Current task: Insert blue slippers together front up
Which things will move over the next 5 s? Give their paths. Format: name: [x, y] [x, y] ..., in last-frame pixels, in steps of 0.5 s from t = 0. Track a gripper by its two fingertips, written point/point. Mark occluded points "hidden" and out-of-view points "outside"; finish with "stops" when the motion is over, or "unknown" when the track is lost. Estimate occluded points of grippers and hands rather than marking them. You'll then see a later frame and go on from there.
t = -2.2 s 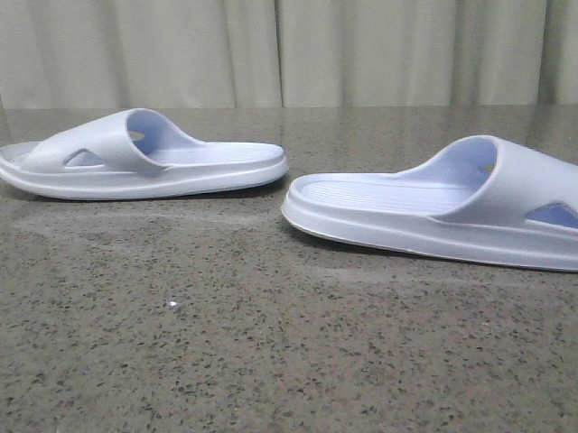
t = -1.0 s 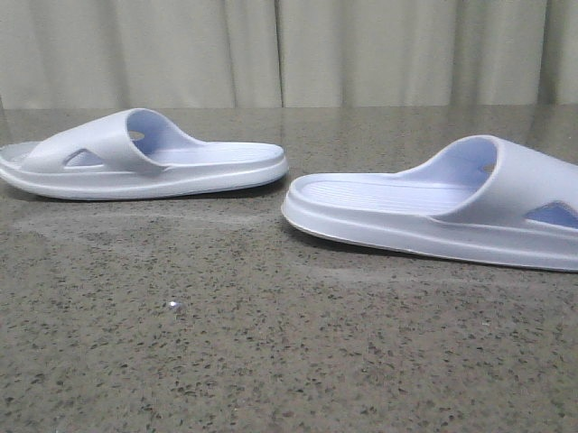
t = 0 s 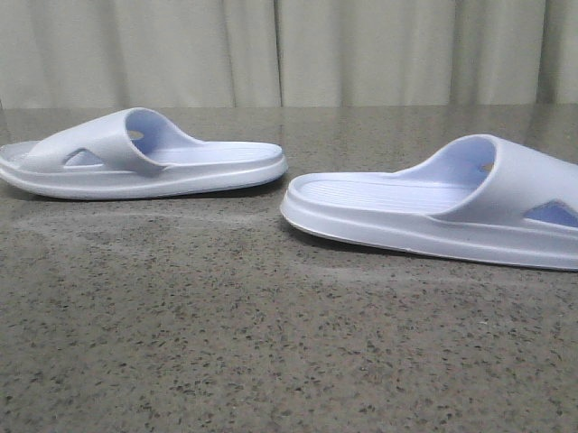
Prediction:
pale blue slipper: [141, 162] [141, 162] [141, 162] [141, 162] [141, 162] [141, 162] [141, 162] [142, 162] [149, 159] [138, 149] [115, 125]
pale blue slipper: [461, 209] [461, 209] [461, 209] [459, 209] [457, 208] [450, 209] [448, 206] [448, 206] [448, 206] [442, 158] [424, 60]
left gripper: outside outside outside outside outside outside outside [13, 115]/[3, 164] [34, 132]/[16, 165] [47, 142]/[24, 165] outside

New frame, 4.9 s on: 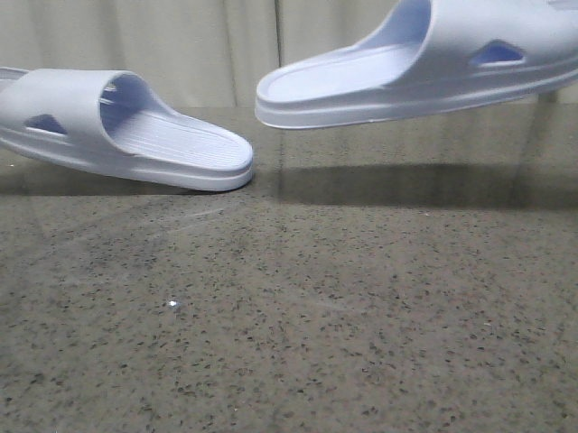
pale blue slipper: [109, 133] [136, 97] [152, 102] [168, 107] [167, 96] [171, 101] [184, 132] [192, 159] stops
pale blue slipper: [431, 62] [399, 49] [351, 69] [303, 89] [283, 82] [277, 90] [293, 122] [282, 115] stops
left gripper: outside [16, 53]/[0, 78] [44, 44]/[23, 69] [71, 34]/[46, 60] [69, 35]/[44, 60] [73, 52]/[48, 75] [89, 92]/[61, 113] [93, 106]/[60, 131] outside outside outside
right gripper: outside [541, 11]/[562, 38] [481, 50]/[501, 72] [422, 88]/[441, 106] [391, 82]/[406, 108] [400, 62]/[413, 95] [468, 22]/[480, 60] [478, 11]/[490, 43] [470, 2]/[481, 15] [492, 0]/[499, 30] [510, 0]/[514, 45]

